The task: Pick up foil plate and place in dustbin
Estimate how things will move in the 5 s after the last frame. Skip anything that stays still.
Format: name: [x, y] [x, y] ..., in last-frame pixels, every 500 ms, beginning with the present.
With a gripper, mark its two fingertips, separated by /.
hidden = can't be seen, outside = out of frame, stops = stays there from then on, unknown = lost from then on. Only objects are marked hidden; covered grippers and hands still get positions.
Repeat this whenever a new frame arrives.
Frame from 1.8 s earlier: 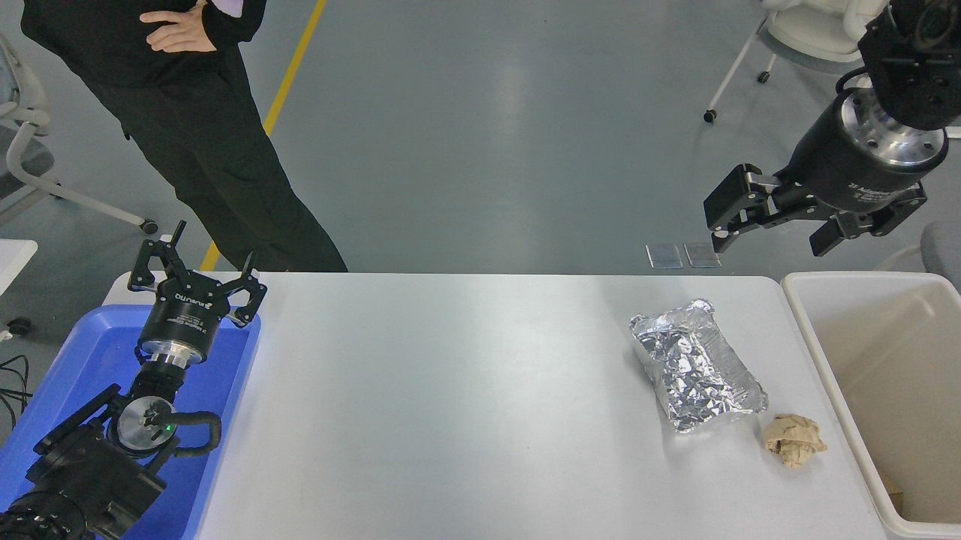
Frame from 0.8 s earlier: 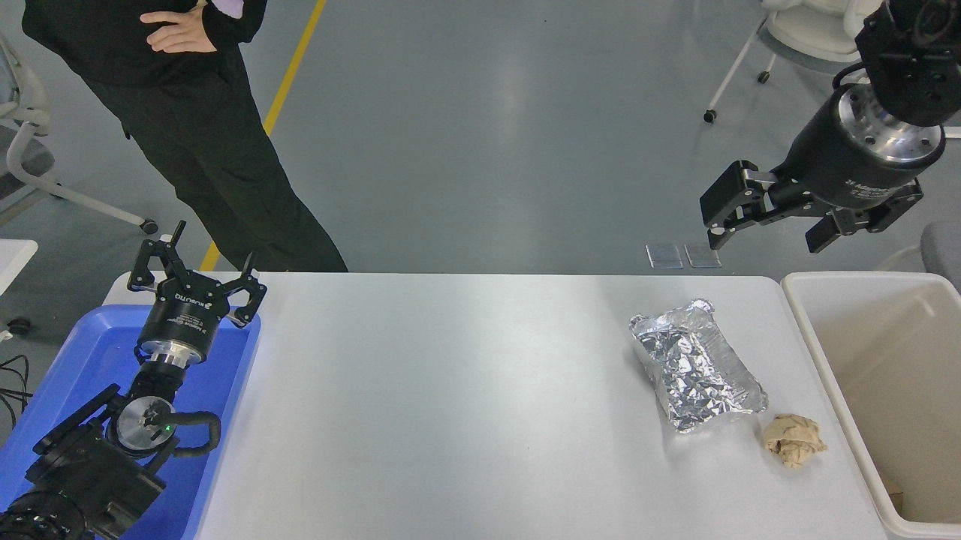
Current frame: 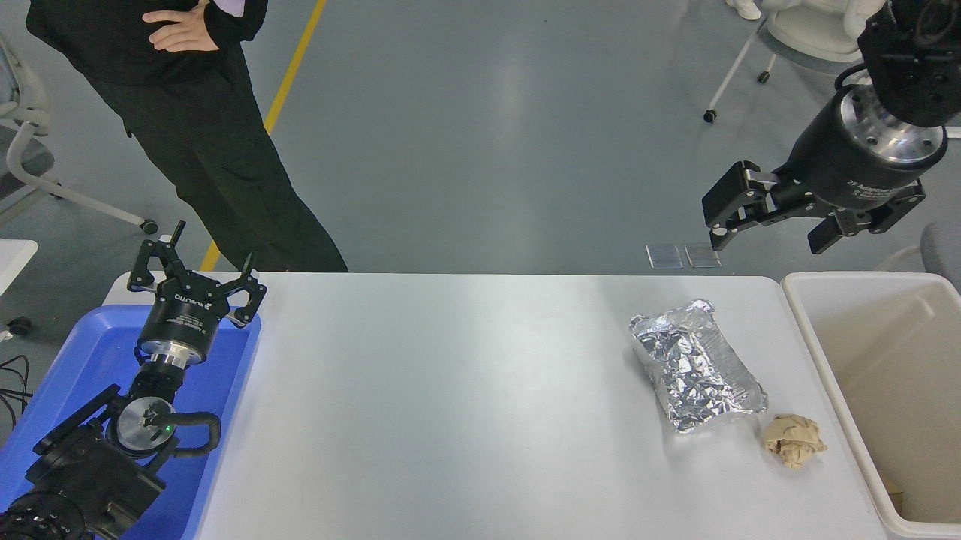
crumpled foil plate: [695, 368] [695, 368] [695, 368] [695, 368] [695, 368] [692, 366] [694, 365] [687, 360] [706, 349] [701, 354] [694, 347]
robot's right gripper: [728, 244]/[819, 247] [725, 268]/[814, 271] [733, 292]/[807, 293] [729, 341]/[789, 332] [729, 379]/[784, 370] [722, 393]/[774, 387] [724, 398]/[764, 394] [749, 387]/[750, 387] [764, 383]/[764, 383] [758, 386]/[758, 386] [753, 378]/[753, 378]

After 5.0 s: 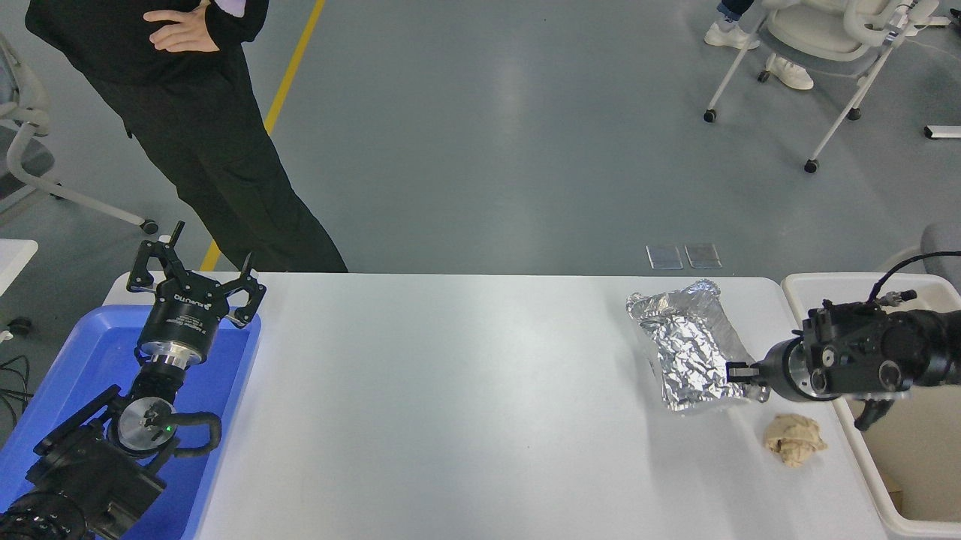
crumpled foil plate: [694, 347] [686, 337] [685, 310] [691, 285] [712, 256] [747, 232] [862, 231] [938, 221] [953, 240] [954, 290] [953, 326]
robot's right gripper: [753, 378]/[753, 378] [755, 370]/[755, 370] [762, 349]/[762, 349] [781, 305]/[781, 305] [798, 280]/[798, 280] [837, 275]/[837, 275] outside outside outside outside outside

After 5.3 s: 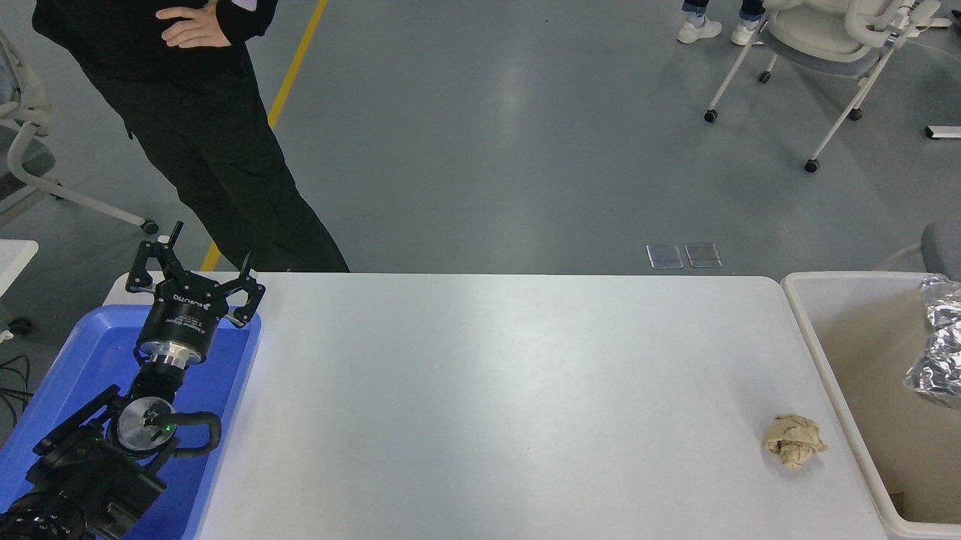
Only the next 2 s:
crumpled foil plate: [952, 345] [929, 378] [898, 422] hidden hidden
robot's right gripper: outside outside outside outside [908, 316]/outside

